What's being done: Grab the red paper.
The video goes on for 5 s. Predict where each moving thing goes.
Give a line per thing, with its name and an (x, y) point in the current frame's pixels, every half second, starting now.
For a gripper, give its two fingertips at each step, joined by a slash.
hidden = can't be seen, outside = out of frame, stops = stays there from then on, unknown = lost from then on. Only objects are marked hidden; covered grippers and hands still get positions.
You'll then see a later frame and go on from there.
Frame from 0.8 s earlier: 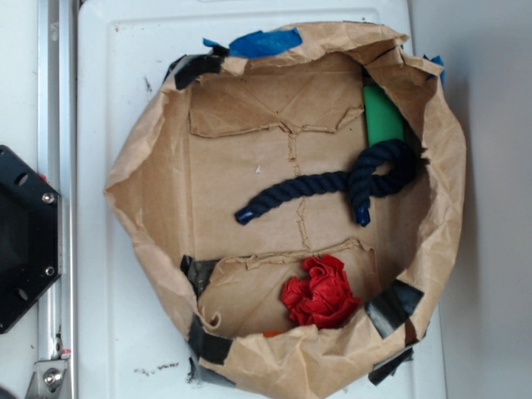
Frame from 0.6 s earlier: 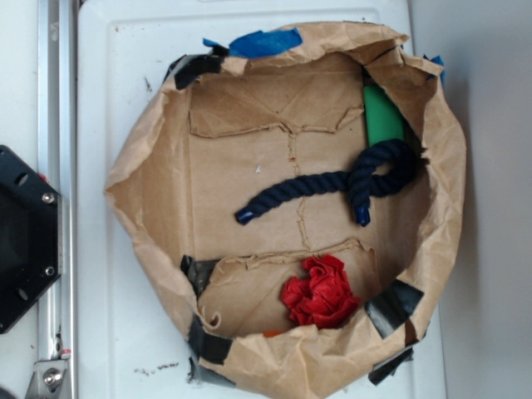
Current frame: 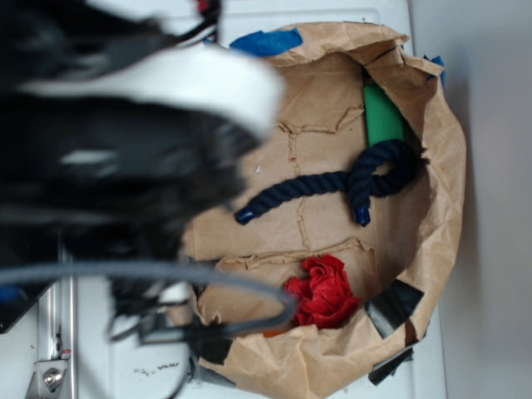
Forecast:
crumpled red paper: (320, 293) (320, 293) (320, 293) (320, 293) (320, 293) (320, 293) (322, 296) (325, 301) (303, 295) (283, 174) (287, 68)
robot's right gripper: (147, 143)/(151, 266) (270, 161)/(239, 264) (274, 164)/(241, 266) (323, 193)/(249, 258) (343, 188)/(267, 234) (346, 188)/(277, 223) (347, 259)/(276, 290) (359, 292)/(298, 323) (327, 313)/(274, 339) (304, 157)/(254, 212) (290, 60)/(282, 132)

